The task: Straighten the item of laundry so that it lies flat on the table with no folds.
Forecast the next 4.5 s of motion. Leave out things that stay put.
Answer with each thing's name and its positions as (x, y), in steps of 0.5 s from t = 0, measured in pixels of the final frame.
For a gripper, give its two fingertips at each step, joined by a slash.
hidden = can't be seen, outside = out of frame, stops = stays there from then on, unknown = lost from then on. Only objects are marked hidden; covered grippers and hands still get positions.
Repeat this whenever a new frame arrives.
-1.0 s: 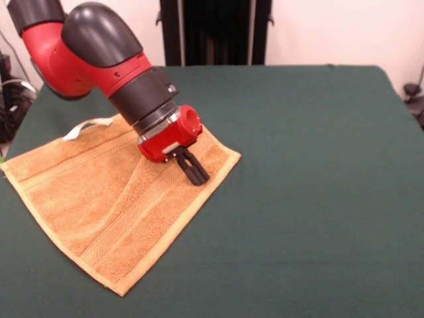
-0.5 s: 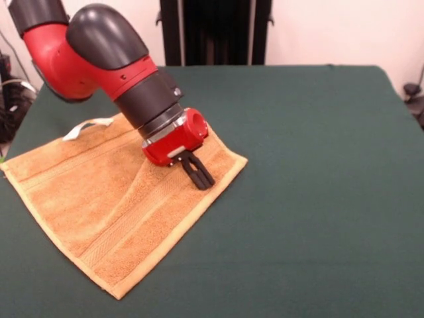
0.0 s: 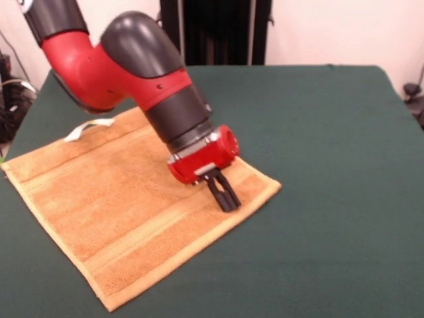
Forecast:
orange towel: (134, 191) (158, 209) (166, 216) (169, 218) (174, 222) stops
gripper: (233, 207)/(233, 207) (258, 236)/(258, 236) (268, 255)/(268, 255) (269, 262)/(269, 262) (278, 270)/(278, 270) (339, 177)/(339, 177) (342, 65)/(342, 65) (217, 1)/(217, 1) outside outside

